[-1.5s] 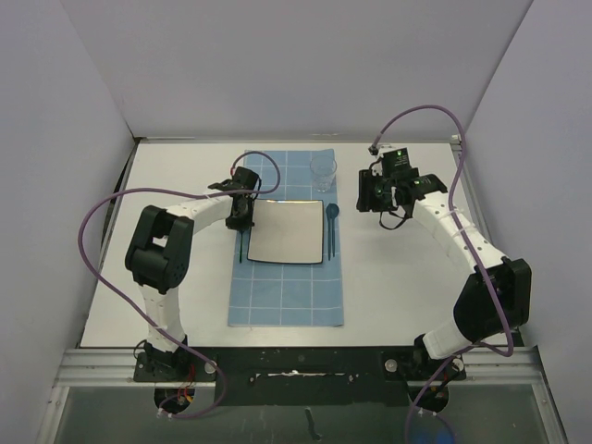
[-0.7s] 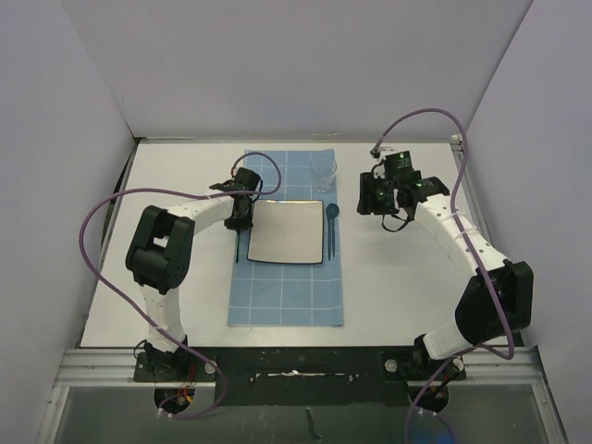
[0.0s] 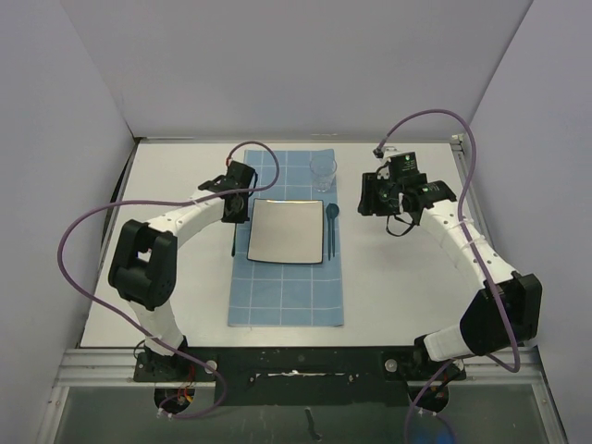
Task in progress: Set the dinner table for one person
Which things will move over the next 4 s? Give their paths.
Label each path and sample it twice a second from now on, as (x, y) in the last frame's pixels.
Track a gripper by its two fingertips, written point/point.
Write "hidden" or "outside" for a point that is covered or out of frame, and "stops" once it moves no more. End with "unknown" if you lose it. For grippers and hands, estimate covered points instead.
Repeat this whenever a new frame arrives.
robot's left gripper: (235, 220)/(237, 220) (240, 224)/(242, 224) (243, 228)/(245, 228) (243, 227)/(246, 227) (241, 229)/(243, 229) (237, 228)/(247, 228) (225, 182)/(236, 183) (134, 190)/(148, 184) (161, 211)/(173, 205)
robot's right gripper: (360, 209)/(375, 209) (361, 209)/(375, 208) (365, 209)/(380, 208) (365, 209)/(380, 209) (365, 209)/(379, 209) (363, 210)/(378, 210) (366, 210)/(382, 209) (416, 199)/(439, 197) (410, 196)/(437, 195)

